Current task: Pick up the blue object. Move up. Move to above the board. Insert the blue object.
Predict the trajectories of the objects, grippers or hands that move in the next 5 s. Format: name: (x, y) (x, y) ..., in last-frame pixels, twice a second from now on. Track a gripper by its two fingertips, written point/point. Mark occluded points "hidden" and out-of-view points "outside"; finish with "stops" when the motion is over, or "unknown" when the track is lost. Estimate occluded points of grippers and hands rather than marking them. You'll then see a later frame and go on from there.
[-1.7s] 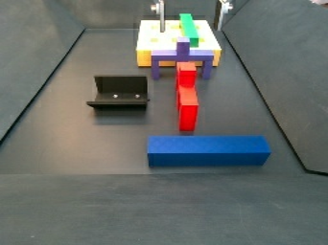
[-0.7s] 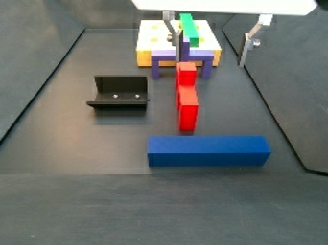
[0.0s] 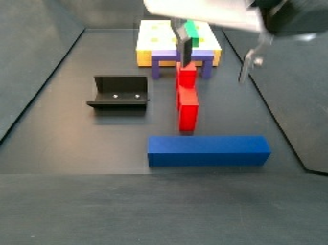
long blue block: (209, 151) (209, 151) (209, 151) (209, 151) (209, 151) (209, 151) (209, 151) (210, 151) (210, 150) (211, 150) (214, 143)
gripper: (186, 64)/(238, 80) (192, 77)/(233, 101) (199, 91)/(227, 120) (211, 114)/(232, 149) (219, 121)/(232, 159) (218, 127)/(229, 165) (214, 130)/(223, 167) (217, 139)/(221, 155) (217, 138)/(221, 154) (217, 138)/(221, 155) (221, 136)/(226, 153)

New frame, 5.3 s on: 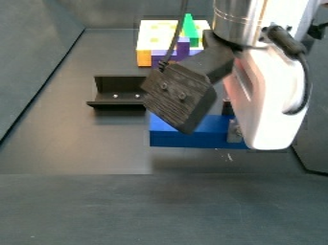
long blue block: (217, 131) (238, 61) hidden hidden hidden hidden hidden hidden hidden hidden (165, 11)
gripper: (225, 120)/(230, 136) (252, 41)/(262, 55) outside outside outside outside outside outside outside outside (155, 5)/(168, 4)

